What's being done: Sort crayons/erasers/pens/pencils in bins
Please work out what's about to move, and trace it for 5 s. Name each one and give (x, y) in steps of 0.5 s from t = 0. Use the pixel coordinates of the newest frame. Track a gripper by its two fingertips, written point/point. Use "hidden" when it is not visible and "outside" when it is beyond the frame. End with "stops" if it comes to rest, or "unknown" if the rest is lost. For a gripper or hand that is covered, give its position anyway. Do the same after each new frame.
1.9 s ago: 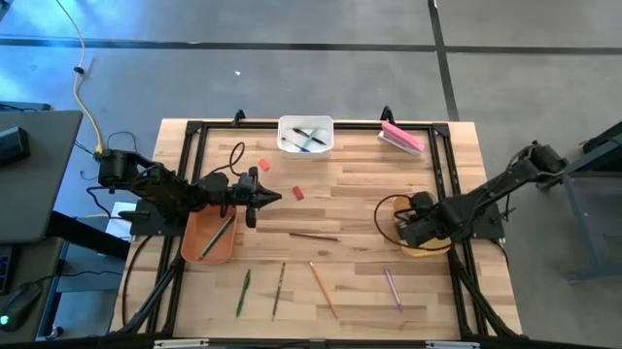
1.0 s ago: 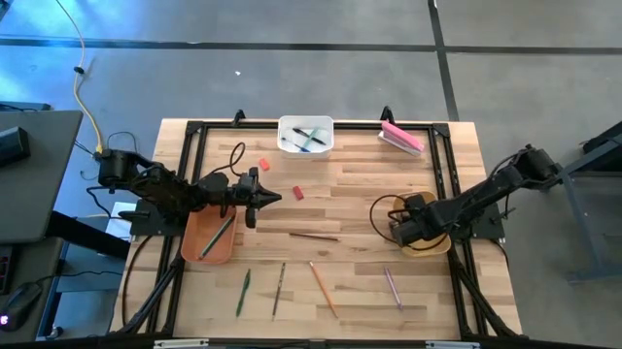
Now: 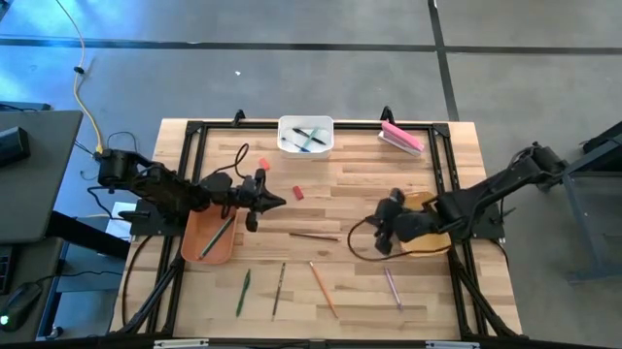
robot's left gripper: (286, 203)/(286, 203) (291, 222)/(291, 222) (291, 236)/(291, 237) (294, 239)/(294, 239) (295, 234)/(295, 234) (295, 234)/(294, 239) (294, 234)/(292, 242) (291, 230)/(289, 238) (287, 231)/(286, 236) (290, 234)/(289, 241) (298, 236)/(296, 243)
robot's right gripper: (366, 220)/(366, 220) (347, 244)/(347, 244) (337, 247)/(338, 242) (337, 241)/(339, 234) (339, 242)/(339, 238) (337, 242)/(337, 242) (329, 243)/(329, 242) (321, 242)/(321, 242) (321, 242)/(321, 242) (319, 241)/(319, 240) (319, 238)/(319, 237)

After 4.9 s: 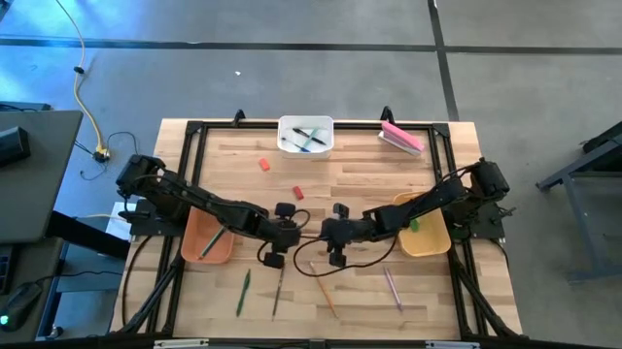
dark brown pencil: (307, 238) (307, 237) (301, 235) (285, 230) (255, 219) (224, 221) (222, 231) (221, 234) stops
robot's left gripper: (297, 236)/(295, 244) (297, 235)/(297, 237) (295, 236)/(295, 236) (291, 233)/(291, 234) (254, 220)/(254, 220) (221, 220)/(221, 220) (219, 225)/(219, 225) (215, 234)/(216, 234) stops
robot's right gripper: (319, 238)/(319, 237) (320, 238)/(320, 238) (319, 239)/(320, 230) (330, 228)/(330, 228) (334, 210)/(334, 210) stops

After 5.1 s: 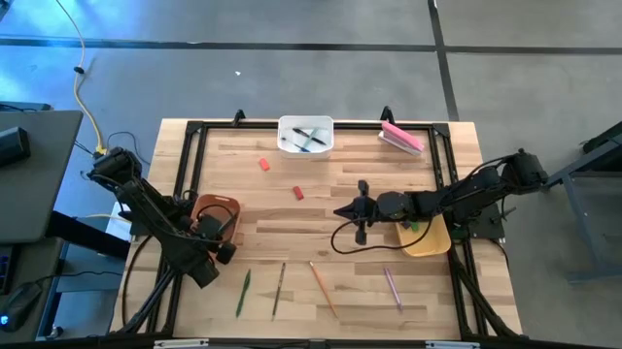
robot's left gripper: (215, 232)/(218, 234) (225, 238)/(225, 238) (253, 223)/(253, 223) (250, 206)/(250, 206) (266, 213)/(266, 213) (299, 239)/(299, 239) (310, 235)/(310, 235) (301, 227)/(301, 227) (301, 227)/(301, 227) (300, 226)/(300, 226) (285, 208)/(285, 208)
robot's right gripper: (334, 213)/(334, 213) (333, 213)/(333, 213) (333, 213)/(333, 213) (334, 214)/(334, 214) (338, 214)/(338, 214) (358, 237)/(358, 237) (378, 262)/(378, 262) (395, 286)/(395, 286) (391, 289)/(398, 286) (392, 288)/(395, 287) (378, 288)/(378, 287)

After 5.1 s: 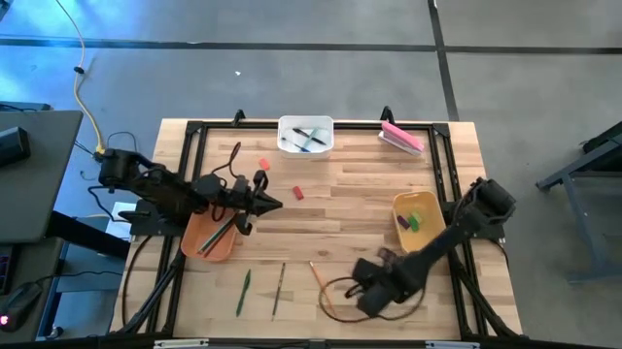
robot's left gripper: (282, 206)/(282, 206) (273, 202)/(273, 202) (267, 185)/(267, 185) (268, 178)/(268, 178) (268, 179)/(268, 179) (269, 180)/(269, 180) (269, 181)/(269, 181) (271, 183)/(271, 183) (276, 192)/(276, 192) (287, 242)/(287, 242) (304, 278)/(304, 278)
robot's right gripper: (366, 281)/(366, 280) (317, 241)/(317, 240) (303, 174)/(303, 172) (305, 134)/(305, 133) (306, 139)/(307, 138) (306, 141)/(307, 137) (311, 134)/(311, 132) (306, 144)/(306, 143) (324, 178)/(324, 178) (325, 209)/(325, 209) (333, 207)/(333, 207)

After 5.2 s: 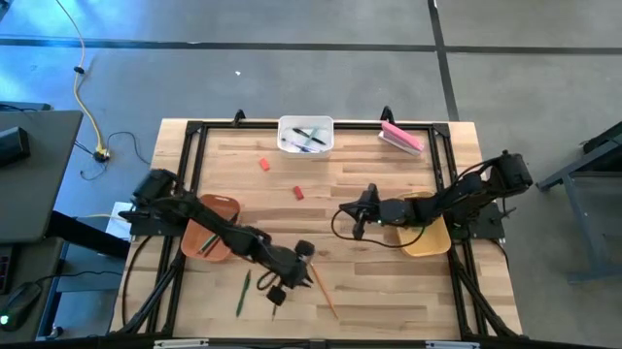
orange pencil: (324, 290) (324, 290) (319, 285) (316, 282) (311, 273) hidden hidden (295, 227) (296, 208) (299, 202) (299, 204)
robot's left gripper: (312, 285)/(311, 287) (327, 288)/(324, 293) (320, 284)/(318, 287) (313, 281)/(312, 281) (311, 273)/(310, 274) (306, 258)/(306, 258) (301, 254)/(301, 254) (298, 235)/(298, 238) (288, 207)/(288, 216) (288, 196)/(288, 202) (286, 205)/(285, 207)

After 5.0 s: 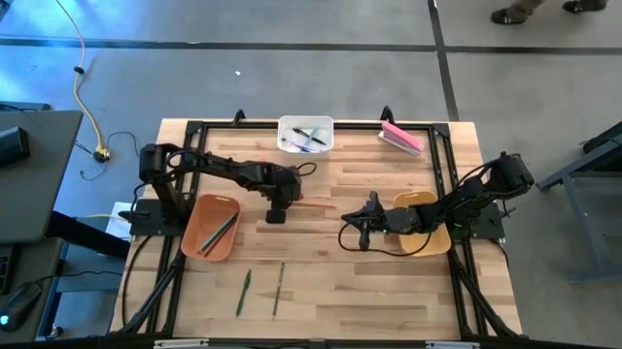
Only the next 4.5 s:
orange pencil: (299, 204) (290, 203) (293, 202) (294, 202) (294, 204) (296, 208) (301, 212) (306, 215) stops
robot's left gripper: (286, 205)/(285, 207) (277, 206)/(277, 206) (270, 209)/(270, 209) (282, 204)/(283, 209) (281, 206)/(281, 210) (287, 212)/(287, 212) (295, 217)/(295, 217) (297, 218)/(297, 218) (291, 209)/(291, 214) (292, 211)/(291, 220)
robot's right gripper: (341, 218)/(341, 218) (341, 218)/(341, 218) (341, 218)/(341, 218) (341, 219)/(341, 219) (341, 219)/(341, 219) (336, 219)/(337, 214) (335, 222)/(337, 213) (331, 223)/(332, 217) (330, 222)/(331, 222) (324, 223)/(324, 223)

